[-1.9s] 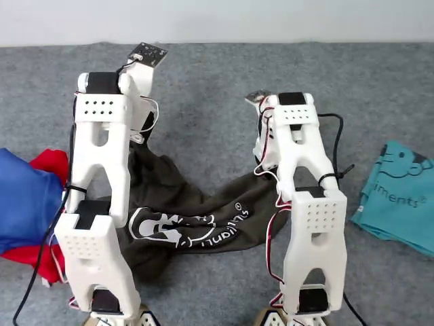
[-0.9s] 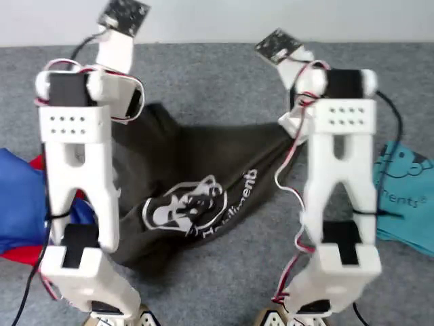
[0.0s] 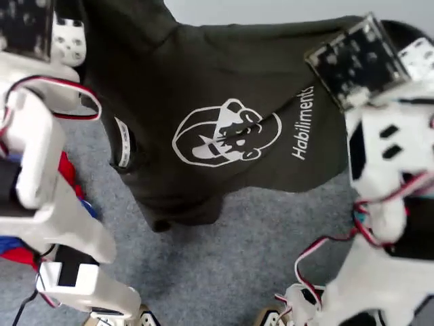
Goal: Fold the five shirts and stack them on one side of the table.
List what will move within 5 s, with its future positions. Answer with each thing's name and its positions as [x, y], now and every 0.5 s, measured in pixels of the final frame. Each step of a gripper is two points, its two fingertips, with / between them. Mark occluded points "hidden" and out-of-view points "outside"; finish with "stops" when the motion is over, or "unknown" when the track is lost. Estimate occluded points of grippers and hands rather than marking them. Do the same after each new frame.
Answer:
dark olive T-shirt: [210, 101] [224, 112] [223, 110] [220, 90] [210, 115] [213, 151] [225, 166] [222, 156] [220, 152] [221, 169] [223, 186]
left gripper: [68, 3]/[75, 3] [53, 3]/[60, 3] outside outside outside outside [108, 85]/[114, 87] [117, 72]/[122, 74] [126, 71]/[131, 72] [135, 111]/[140, 112] [144, 151]/[149, 153]
right gripper: [374, 31]/[381, 29] [413, 53]/[421, 53] [418, 49]/[426, 48] [419, 28]/[427, 26] [421, 43]/[429, 43] [387, 67]/[394, 67] [340, 73]/[346, 71] [327, 67]/[332, 65] [317, 68]/[322, 66] [321, 96]/[326, 94] [325, 124]/[330, 122]

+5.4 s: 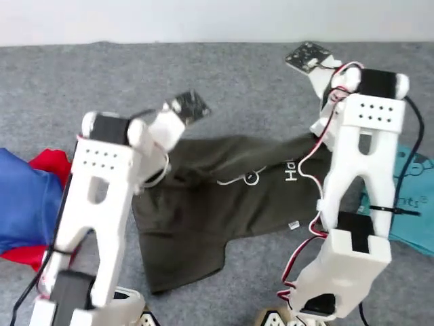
left gripper: [152, 183]/[157, 185] [153, 209]/[163, 213] [149, 228]/[165, 235] [146, 216]/[163, 224] [147, 204]/[161, 211] [143, 198]/[154, 204] [140, 196]/[149, 200] [140, 194]/[147, 197] stops
right gripper: [328, 146]/[333, 144] [334, 164]/[340, 161] [340, 177]/[350, 173] [325, 166]/[342, 158] [302, 164]/[319, 156] [295, 165]/[311, 158] [302, 167]/[316, 161] [312, 169]/[324, 163] [319, 149]/[330, 144] [316, 158]/[322, 155] [320, 145]/[325, 143]

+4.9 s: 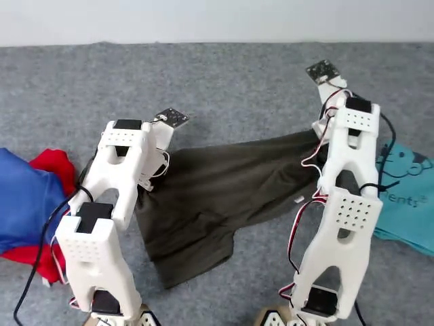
left gripper: [140, 194]/[147, 197] [140, 194]/[147, 197] [140, 194]/[147, 197] [140, 194]/[147, 197] [132, 181]/[141, 185] [111, 179]/[120, 183] [68, 197]/[77, 198] [26, 215]/[33, 214] [20, 221]/[27, 220] [25, 225]/[32, 224] [26, 227]/[33, 225]
right gripper: [323, 145]/[328, 143] [307, 147]/[313, 144] [338, 181]/[344, 178] [334, 158]/[339, 156] [293, 184]/[298, 182] [314, 202]/[319, 200] [273, 210]/[278, 207] [231, 218]/[237, 213] [205, 228]/[215, 218] [204, 238]/[218, 225] [207, 244]/[221, 230]

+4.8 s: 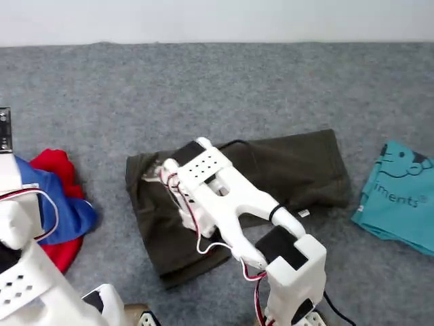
dark olive T-shirt: [228, 196] [228, 196] [228, 196] [228, 196] [228, 196] [228, 196] [229, 197] [231, 195] [233, 190] [236, 187] [237, 185]
right gripper: [207, 241]/[220, 228] [208, 248]/[221, 235] [210, 256]/[222, 242] [210, 263]/[220, 249] [209, 269]/[216, 254] [207, 275]/[212, 260] [205, 271]/[207, 263] [201, 255]/[203, 250] [196, 230]/[198, 226] [197, 202]/[201, 197] [186, 201]/[191, 196]

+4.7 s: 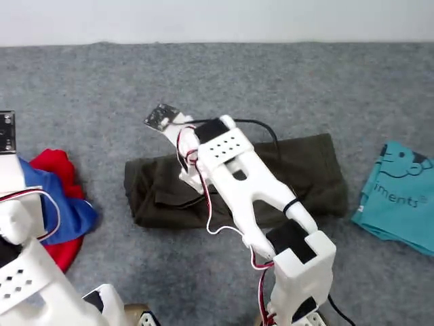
dark olive T-shirt: [237, 185] [237, 185] [237, 185] [237, 185] [237, 185] [237, 185] [237, 186] [230, 186] [216, 187] [193, 188] [183, 187]
right gripper: [197, 190]/[202, 185] [179, 208]/[183, 203] [182, 187]/[186, 183] [206, 198]/[210, 193] [276, 184]/[285, 180] [308, 184]/[325, 180] [314, 191]/[327, 189] [300, 187]/[306, 185] [261, 170]/[266, 167] [202, 179]/[206, 176] [161, 185]/[165, 181]

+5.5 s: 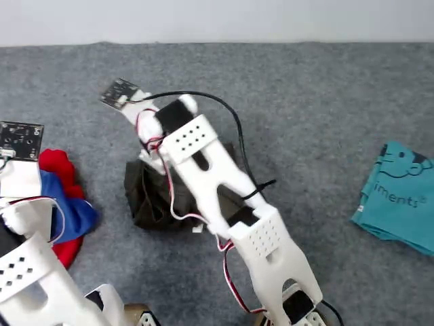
left gripper: [34, 230]/[41, 230] [34, 230]/[41, 230] [27, 235]/[33, 234] [10, 243]/[16, 242] [3, 248]/[10, 247] stops
right gripper: [159, 170]/[167, 161] [189, 209]/[193, 204] [166, 203]/[170, 199] [164, 221]/[168, 217] [144, 216]/[148, 212] [187, 168]/[191, 165] [208, 159]/[213, 156] [166, 173]/[171, 169] [145, 183]/[149, 179] [148, 176]/[153, 172] [161, 168]/[165, 164]

